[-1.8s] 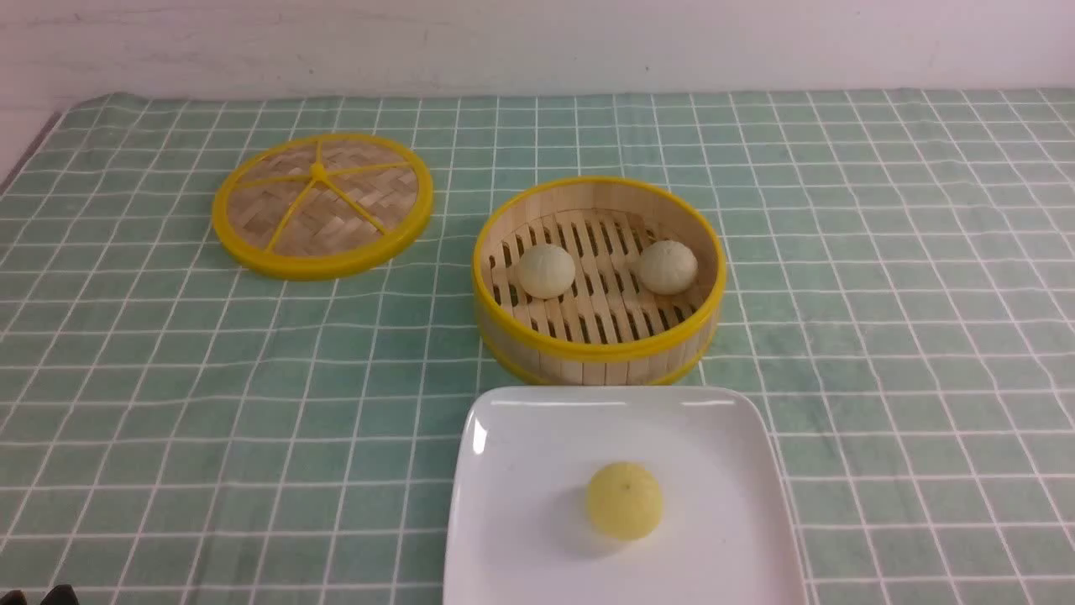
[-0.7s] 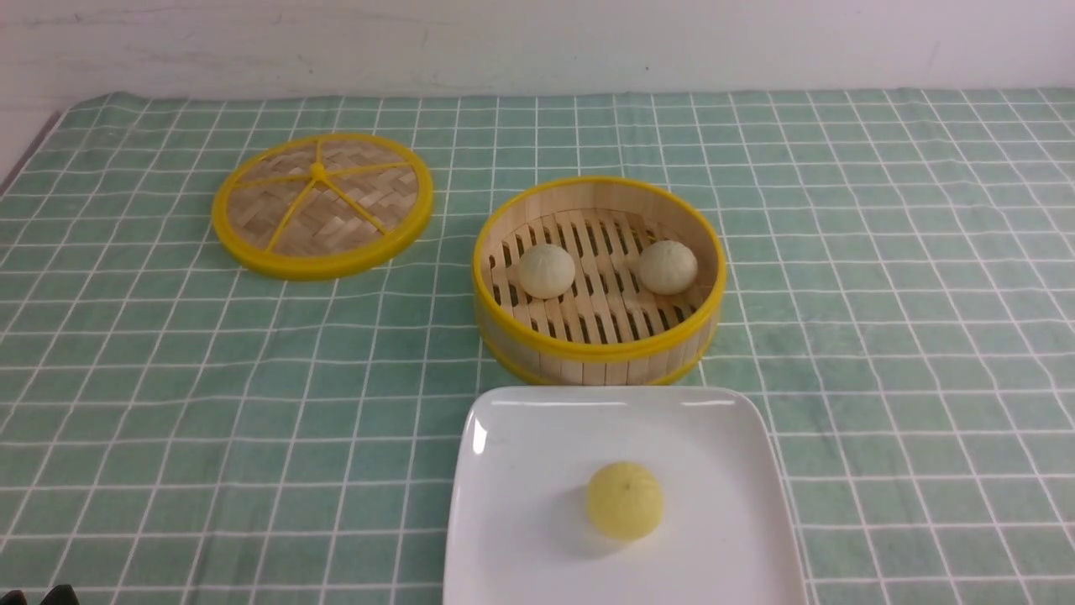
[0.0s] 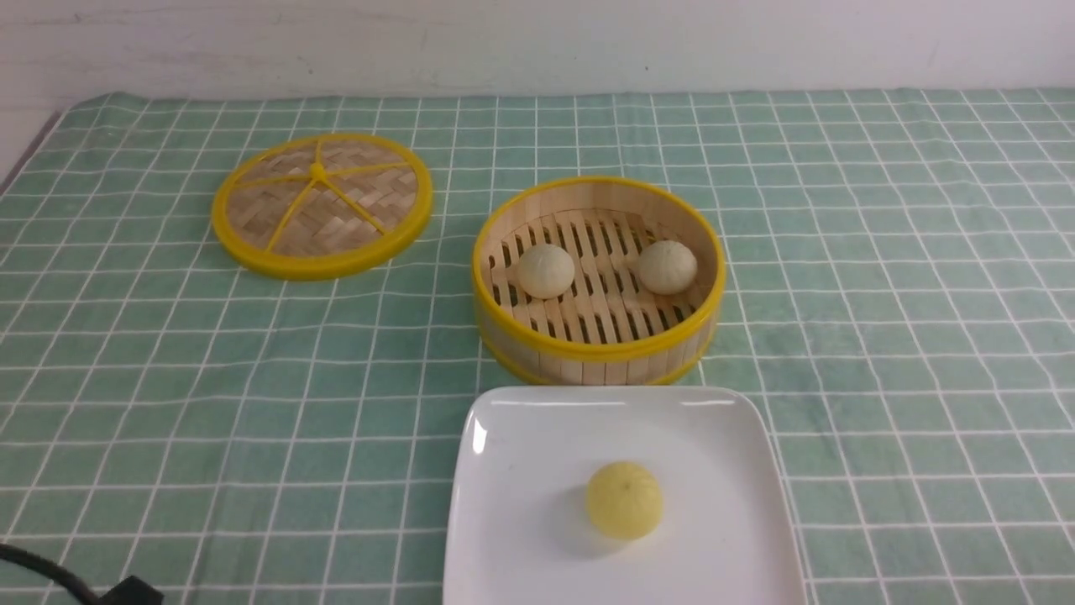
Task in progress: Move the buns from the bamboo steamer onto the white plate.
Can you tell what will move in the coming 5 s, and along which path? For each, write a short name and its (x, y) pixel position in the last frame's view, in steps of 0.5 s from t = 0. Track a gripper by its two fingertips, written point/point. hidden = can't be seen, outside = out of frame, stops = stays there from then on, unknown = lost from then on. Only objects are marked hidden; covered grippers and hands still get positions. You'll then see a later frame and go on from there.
pale bun: (667, 267) (667, 267) (667, 267) (667, 267) (667, 267) (668, 273) (738, 334) (714, 458) (708, 487) stops
robot's left gripper: outside/(130, 597) (157, 598)/(158, 574) (144, 601)/(144, 600) (204, 601)/(212, 597) (192, 597)/(229, 577) (191, 591)/(229, 569) (188, 574)/(226, 553) (178, 564)/(216, 544) (175, 527)/(210, 509) (281, 356)/(281, 356) (543, 260)/(560, 261)
robot's right gripper: outside outside outside (787, 381)/(789, 381) (669, 255)/(691, 247) (652, 263)/(675, 254) (736, 269)/(740, 268) (694, 473)/(710, 467) (824, 350)/(871, 338) outside outside

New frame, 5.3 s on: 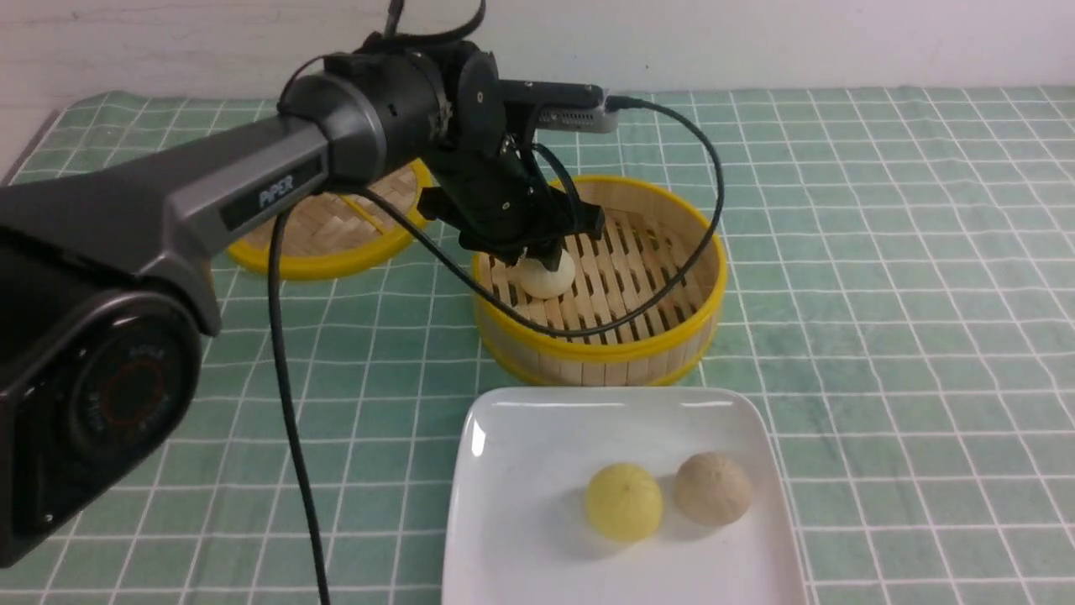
pale bun: (544, 271) (596, 269) (573, 281) (543, 505) (549, 496) (544, 511) stops
robot's left gripper: (523, 253)/(561, 259) (587, 270)/(590, 270) (560, 263)/(565, 264) (534, 498)/(539, 499) (532, 481)/(562, 489) (518, 426)/(564, 444) (518, 424)/(563, 442) (534, 430)/(547, 435) (543, 429)/(543, 429) (519, 355)/(519, 355) (208, 310)/(209, 310)

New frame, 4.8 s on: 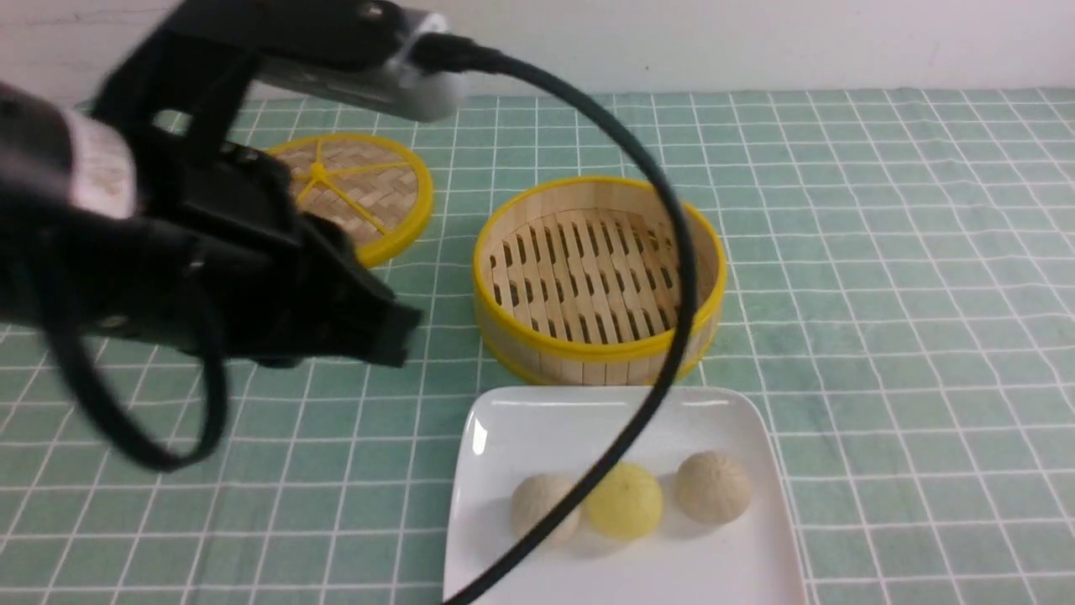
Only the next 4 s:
robot's left gripper: (371, 307)/(372, 307) (81, 482)/(82, 482) (154, 492)/(155, 492) (173, 465)/(175, 465) (145, 521)/(151, 522) outside outside outside outside

